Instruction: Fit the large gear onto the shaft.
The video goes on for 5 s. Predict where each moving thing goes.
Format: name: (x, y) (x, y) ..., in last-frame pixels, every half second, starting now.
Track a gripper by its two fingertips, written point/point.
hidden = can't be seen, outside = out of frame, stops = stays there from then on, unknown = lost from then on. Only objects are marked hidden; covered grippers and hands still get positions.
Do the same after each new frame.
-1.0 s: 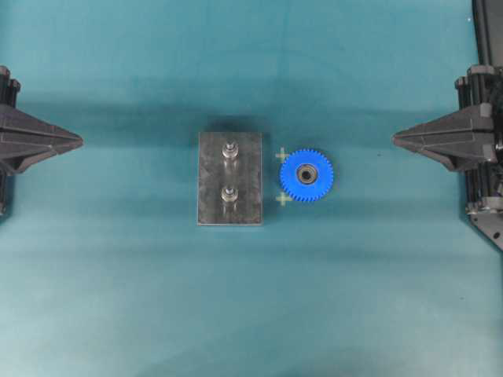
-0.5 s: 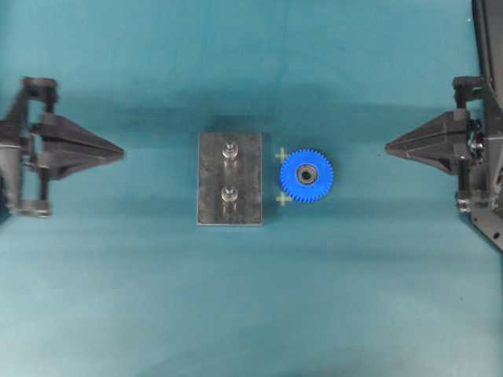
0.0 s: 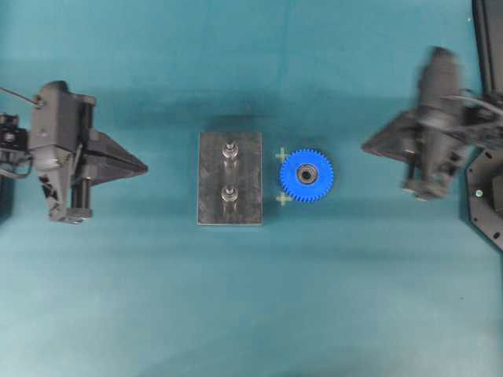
large blue gear: (307, 175) (307, 175) (307, 175) (307, 175) (302, 173) (280, 160) (258, 148) (238, 139) (231, 142) stops
left gripper: (147, 167)/(147, 170) (152, 170)/(152, 173) (152, 170)/(152, 173) (152, 170)/(152, 173) (151, 171)/(151, 174) (150, 173)/(150, 176) stops
right gripper: (362, 145)/(362, 148) (329, 131)/(325, 155) (317, 149)/(312, 171) (307, 161)/(301, 178) (302, 163)/(297, 177) (280, 151)/(276, 165) (259, 139)/(254, 153) (240, 130)/(235, 144) (234, 133)/(230, 147) stops

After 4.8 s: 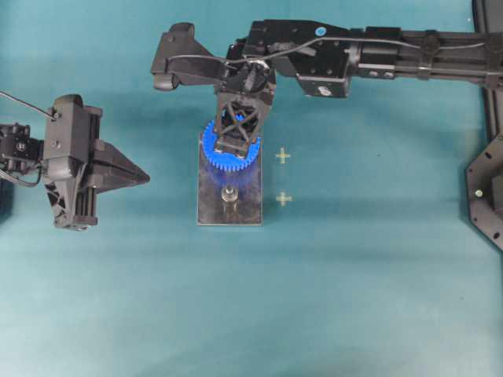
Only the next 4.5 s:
right gripper: (233, 134)/(229, 148) (232, 135)/(228, 149) (232, 134)/(228, 155) (233, 131)/(228, 160) (245, 125)/(241, 158) (288, 114)/(282, 148) (323, 115)/(318, 150) (345, 133)/(341, 168) (358, 149)/(356, 185) (359, 152)/(358, 187)

